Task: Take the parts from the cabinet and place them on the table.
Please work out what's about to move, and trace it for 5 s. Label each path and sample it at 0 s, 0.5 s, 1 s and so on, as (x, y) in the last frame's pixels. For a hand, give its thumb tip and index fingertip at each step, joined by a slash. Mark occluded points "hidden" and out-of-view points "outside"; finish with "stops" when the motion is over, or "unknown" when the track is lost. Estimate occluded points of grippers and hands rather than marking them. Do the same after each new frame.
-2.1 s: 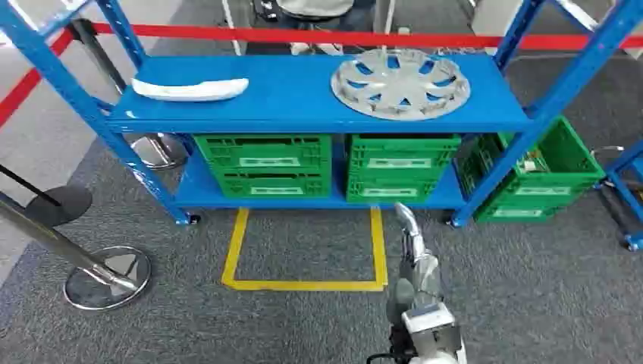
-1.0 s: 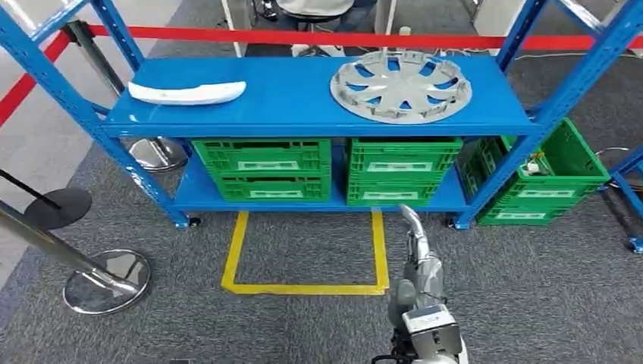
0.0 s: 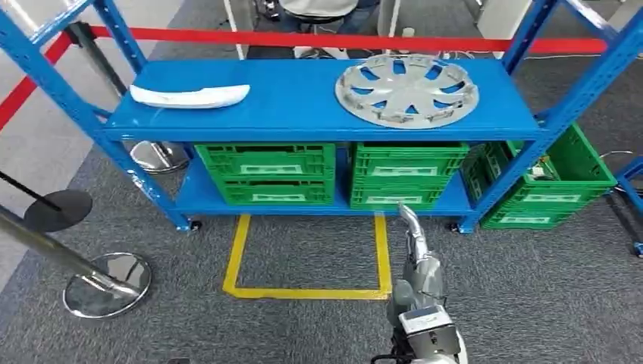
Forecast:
grey plastic wheel cover: (407, 92) (409, 95) (408, 95) (407, 107) (406, 119) (410, 132) (417, 145) (409, 145) (421, 148) stops
right robot hand: (402, 282)/(400, 204) (396, 283)/(392, 205) (398, 283)/(394, 204) (397, 283)/(393, 204) (396, 283)/(392, 204) (395, 283)/(390, 204) (393, 282)/(388, 205) (394, 281)/(385, 205) (386, 277)/(376, 203) (355, 237)/(359, 168) (323, 197)/(343, 133)

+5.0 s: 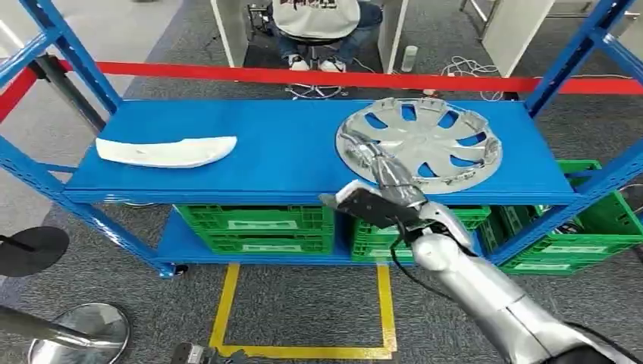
grey plastic wheel cover: (419, 146) (418, 144) (416, 143) (408, 142) (414, 143) (413, 150) (421, 154) (426, 154) (424, 151) (415, 138) (397, 112)
right robot hand: (323, 197)/(343, 133) (347, 194)/(359, 139) (371, 192)/(375, 145) (377, 206)/(378, 165) (391, 204)/(390, 170) (399, 193)/(401, 168) (397, 191)/(396, 167) (397, 189)/(395, 167) (392, 184)/(392, 163) (389, 175)/(393, 156) (393, 159)/(400, 144)

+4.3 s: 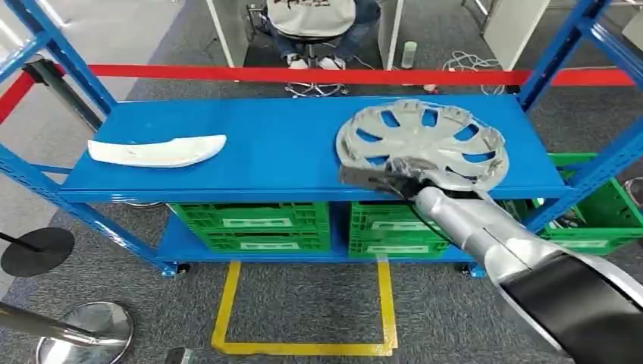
grey plastic wheel cover: (422, 149) (404, 122) (387, 96) (357, 101) (330, 136) (337, 156) (364, 153) (372, 149) (375, 148) (385, 148) (378, 152)
right robot hand: (387, 181)/(390, 161) (391, 165)/(397, 149) (396, 150)/(404, 137) (401, 166)/(411, 152) (394, 203)/(405, 185) (394, 223)/(405, 204) (405, 227)/(416, 210) (410, 228)/(422, 210) stops

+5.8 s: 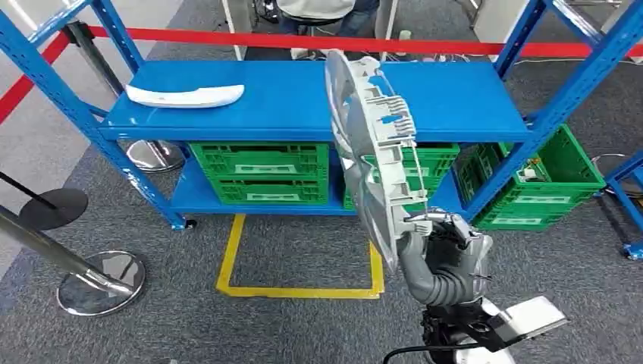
grey plastic wheel cover: (371, 157) (410, 149) (411, 152) (427, 158) (430, 168) (431, 172) (428, 175) (439, 172) (465, 163) (491, 155) (501, 145)
right robot hand: (410, 235)/(424, 215) (426, 235)/(440, 216) (430, 241)/(443, 223) (438, 248)/(451, 230) (440, 252)/(453, 234) (441, 252)/(454, 234) (439, 255)/(453, 236) (444, 252)/(458, 234) (456, 244)/(471, 227) (469, 236)/(485, 220) (474, 232)/(491, 216)

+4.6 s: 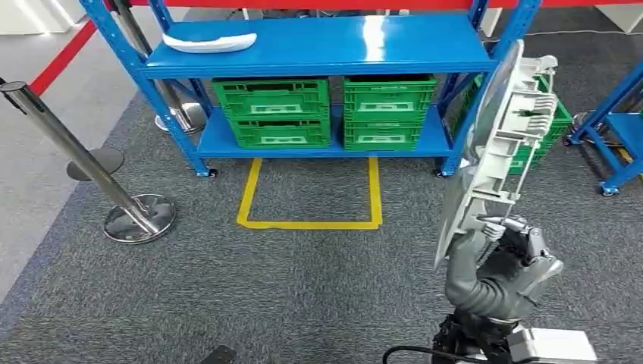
grey plastic wheel cover: (496, 153) (502, 143) (513, 143) (511, 143) (514, 145) (517, 147) (522, 150) (525, 151) (521, 149) (516, 145) (516, 144)
right robot hand: (471, 234)/(487, 218) (475, 231)/(491, 215) (479, 229)/(496, 214) (482, 231)/(498, 216) (483, 230)/(499, 216) (486, 232)/(502, 218) (488, 232)/(504, 218) (489, 232)/(506, 218) (489, 229)/(505, 215) (487, 227)/(503, 213) (485, 225)/(502, 211)

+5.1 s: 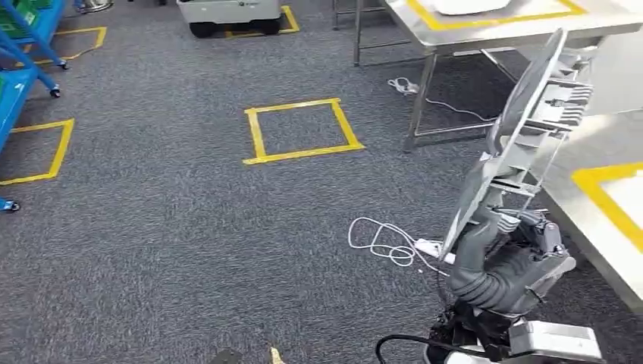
grey plastic wheel cover: (516, 144) (510, 145) (519, 145) (528, 145) (532, 145) (532, 144) (532, 144) (519, 146) (504, 150) (519, 139) (559, 144)
right robot hand: (484, 224)/(501, 211) (481, 226)/(497, 212) (485, 227)/(502, 213) (490, 229)/(507, 215) (491, 229)/(508, 214) (490, 228)/(508, 213) (489, 226)/(507, 211) (483, 222)/(501, 207) (476, 216)/(493, 202) (480, 225)/(497, 213) (499, 237)/(517, 225)

